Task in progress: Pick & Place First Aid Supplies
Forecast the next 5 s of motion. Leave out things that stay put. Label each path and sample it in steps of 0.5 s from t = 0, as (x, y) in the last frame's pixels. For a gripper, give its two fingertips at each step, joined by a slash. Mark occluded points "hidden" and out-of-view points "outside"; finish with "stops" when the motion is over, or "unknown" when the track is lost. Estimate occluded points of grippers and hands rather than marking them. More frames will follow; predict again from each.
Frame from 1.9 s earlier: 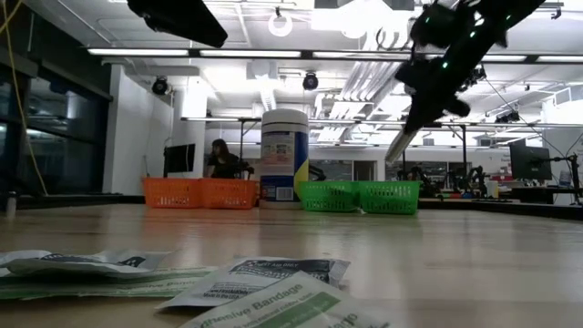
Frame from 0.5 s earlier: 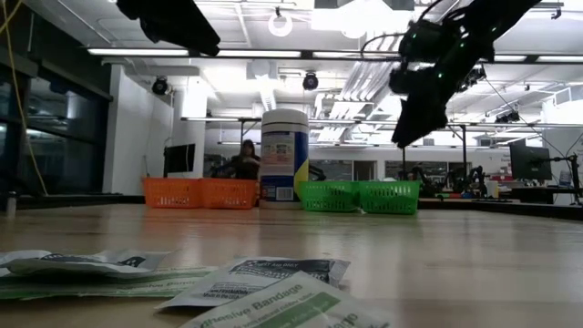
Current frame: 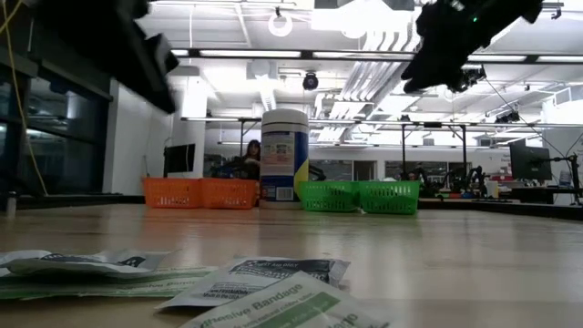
green and white bandage packet: (15, 262) (15, 262) (15, 262) (15, 262) (18, 255) (25, 211) (192, 77) (266, 41) (269, 46) (274, 51) (316, 77)
robot's left gripper: (181, 82)/(165, 64) outside outside outside outside outside (181, 62)/(181, 62) (258, 24)/(258, 24) (268, 25)/(268, 25) (268, 25)/(268, 25) (239, 20)/(237, 16)
robot's right gripper: (400, 82)/(403, 92) (411, 76)/(413, 87) (412, 74)/(413, 85) (412, 73)/(413, 85) (412, 73)/(413, 85) (409, 59)/(410, 77) (351, 8)/(352, 37) (294, 8)/(299, 39) (284, 20)/(290, 47) (287, 33)/(287, 33) (309, 55)/(309, 56)

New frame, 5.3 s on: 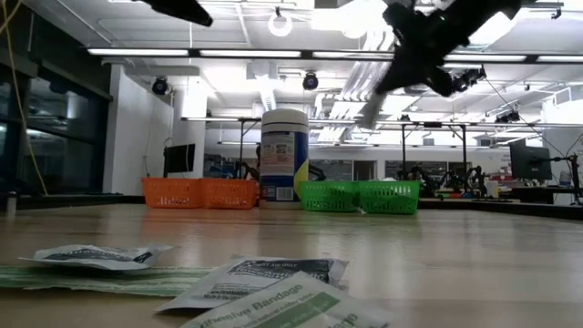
green and white bandage packet: (373, 108) (382, 135) (391, 162) (393, 181) (393, 192) stops
navy and white towelette packet: (97, 257) (97, 257) (97, 257) (97, 257) (97, 257) (97, 257) (97, 257) (97, 257) (101, 256) (117, 254) (146, 250)
robot's left gripper: (212, 8)/(209, 3) outside outside (197, 10)/(200, 2) (178, 68)/(172, 54) (191, 109)/(159, 84) (185, 114)/(116, 110) (199, 151)/(132, 165) (201, 175)/(129, 193) (171, 265)/(105, 284) (126, 290)/(125, 291)
robot's right gripper: (372, 91)/(372, 91) (395, 128)/(396, 128) (392, 163)/(392, 163) (389, 151)/(393, 155) (390, 119)/(394, 130) (403, 79)/(402, 94) (425, 39)/(416, 64) (440, 22)/(429, 53) (443, 18)/(433, 50) (443, 8)/(433, 43) (447, 3)/(437, 39)

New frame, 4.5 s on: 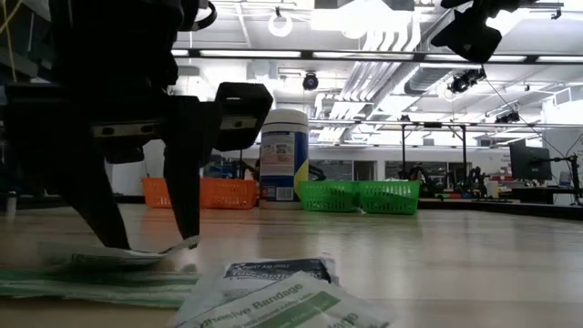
navy and white towelette packet: (117, 254) (146, 250) (172, 247) (183, 245) (193, 244) (196, 244) (192, 244) (187, 243) (188, 242) (195, 243) (214, 237)
robot's left gripper: (171, 265)/(105, 284) (126, 290)/(125, 291) (198, 177)/(197, 177) (207, 158)/(186, 164) (231, 211)/(184, 233) (157, 296)/(156, 297) (192, 234)/(190, 235) (242, 150)/(179, 166) (259, 163)/(193, 168) (245, 235)/(173, 236) (193, 292)/(166, 291)

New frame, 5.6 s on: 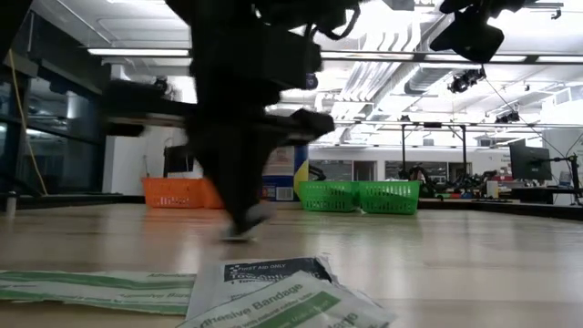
navy and white towelette packet: (246, 224) hidden hidden hidden hidden hidden (341, 15) (344, 57) (351, 128) (347, 153) (337, 163)
robot's left gripper: (241, 211)/(240, 211) (336, 40)/(336, 40) outside outside outside outside outside outside (299, 16)/(305, 19) (308, 56)/(314, 54) (281, 67)/(287, 61)
robot's right gripper: (443, 14)/(433, 48) (410, 11)/(407, 37) outside outside outside outside outside (355, 52)/(355, 52) (344, 114)/(344, 114) (340, 146)/(340, 146) (326, 151)/(326, 151)

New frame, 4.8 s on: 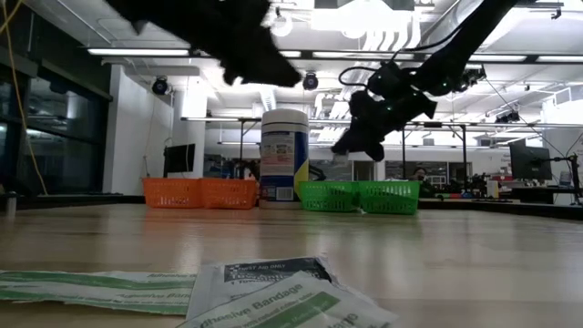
navy and white towelette packet: (340, 158) (332, 172) (332, 193) stops
green and white bandage packet: (98, 291) (98, 291) (98, 291) (98, 291) (98, 291) (98, 291) (98, 291) (98, 291) (95, 290) (80, 284) (99, 224)
green and white bandage packet: (287, 312) (287, 312) (287, 312) (287, 312) (287, 312) (287, 312) (287, 312) (287, 312) (236, 305) (179, 301) (128, 302)
robot's left gripper: (297, 67)/(304, 62) (276, 55)/(282, 47) (275, 61)/(280, 53) (262, 40)/(262, 28) (224, 13)/outside (48, 25)/outside (58, 37)/outside (82, 151)/outside outside outside (35, 239)/(35, 239)
robot's right gripper: (332, 150)/(332, 150) (325, 163)/(325, 163) (322, 151)/(325, 159) (337, 84)/(339, 94) (376, 19)/(377, 34) outside/(394, 7) outside outside outside outside outside

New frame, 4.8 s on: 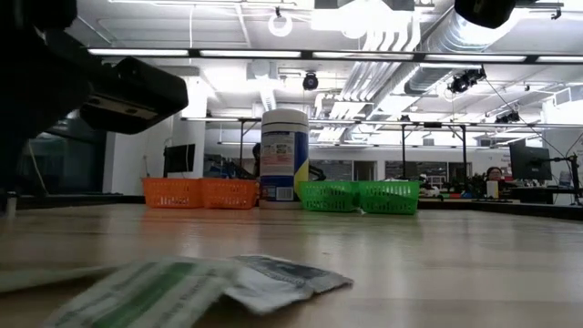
green and white bandage packet: (60, 277) (157, 146) (276, 53) (327, 29) (327, 41) (326, 44) (329, 47) (349, 91) (376, 119) (398, 139) (397, 154)
green and white bandage packet: (139, 301) (111, 304) stops
robot's left gripper: outside (133, 119)/(132, 119) outside outside (317, 12)/(317, 12) (316, 14)/(316, 14) (317, 16)/(317, 16) (317, 25)/(311, 13) (257, 11)/(255, 8) (249, 37)/(246, 30) (245, 35)/(239, 29)
robot's right gripper: outside outside outside outside/(361, 10) (367, 43)/(346, 49) (343, 49)/(334, 51) (343, 54)/(343, 54) (357, 97)/(357, 97) (406, 131)/(406, 131) (397, 138)/(397, 138) (394, 154)/(394, 154)

